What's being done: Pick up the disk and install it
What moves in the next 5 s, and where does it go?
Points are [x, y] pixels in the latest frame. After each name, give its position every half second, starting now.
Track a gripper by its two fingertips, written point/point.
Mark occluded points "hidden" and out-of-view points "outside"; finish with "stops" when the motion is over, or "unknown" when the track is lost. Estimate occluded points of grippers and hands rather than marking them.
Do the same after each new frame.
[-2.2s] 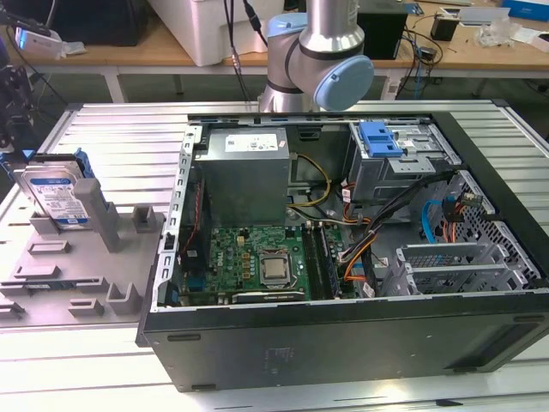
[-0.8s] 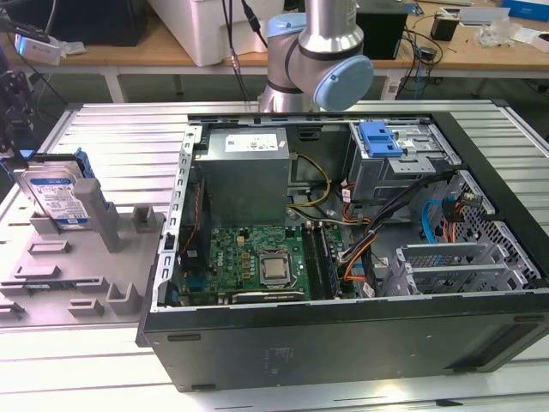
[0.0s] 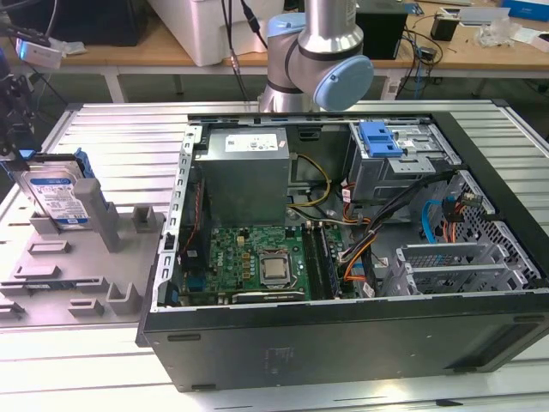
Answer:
gripper: [32, 157]/[22, 175] [34, 159]/[23, 177] [38, 166]/[28, 184] [39, 167]/[29, 185] [40, 169]/[30, 187] stops

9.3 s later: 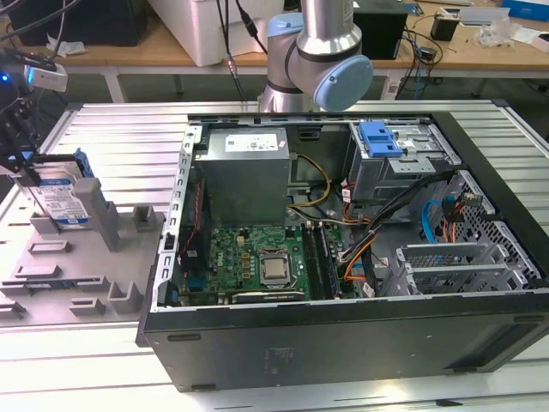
hard disk in blue caddy: [62, 191] [62, 191] [62, 191] [62, 191] [61, 191] [60, 190] [58, 188] [57, 186] [54, 183] [52, 179] [50, 175]
gripper: [39, 178]/[32, 190] [39, 178]/[32, 190] [39, 178]/[32, 190] [38, 177]/[32, 189] [38, 176]/[31, 188] [36, 174]/[29, 187] [35, 172]/[28, 185] [33, 170]/[26, 183] [32, 168]/[24, 180] [29, 163]/[21, 176] [25, 158]/[17, 170]

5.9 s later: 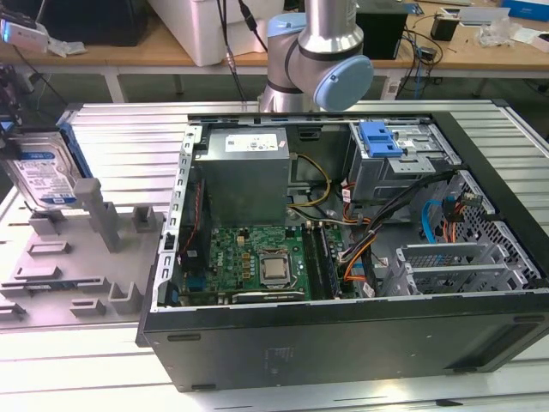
hard disk in blue caddy: [45, 168] [42, 164] [40, 160] [37, 155] [33, 148] [29, 141] [25, 134] [21, 126] [16, 118] [12, 110] [11, 108]
gripper: [20, 150]/[12, 163] [17, 146]/[9, 158] [14, 141]/[5, 154] [10, 136]/[1, 148] [6, 130]/outside [1, 122]/outside outside outside outside outside outside

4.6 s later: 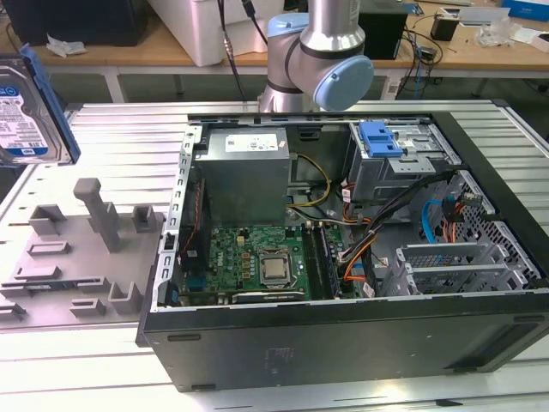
hard disk in blue caddy: [11, 108] [11, 108] [11, 106] [7, 101] [6, 94] [7, 89] [13, 87] [21, 85] [32, 83] [42, 82] [51, 82]
gripper: outside outside outside outside outside outside outside outside outside [9, 61]/outside [19, 60]/[8, 71]

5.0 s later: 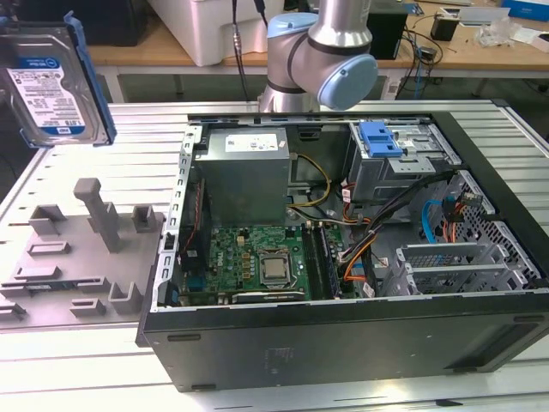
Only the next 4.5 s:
hard disk in blue caddy: [51, 82] [63, 81] [75, 81] [89, 82] [102, 83] [115, 84] [128, 85] [136, 88] [143, 90] [151, 93]
gripper: [19, 60]/[8, 71] [31, 59]/[21, 70] [42, 59]/[33, 70] [55, 60]/[47, 71] [70, 60]/[62, 71] [82, 61]/[74, 72] [95, 61]/[88, 72] [109, 62]/[103, 73] [120, 63]/[115, 74] [120, 69]/[114, 81]

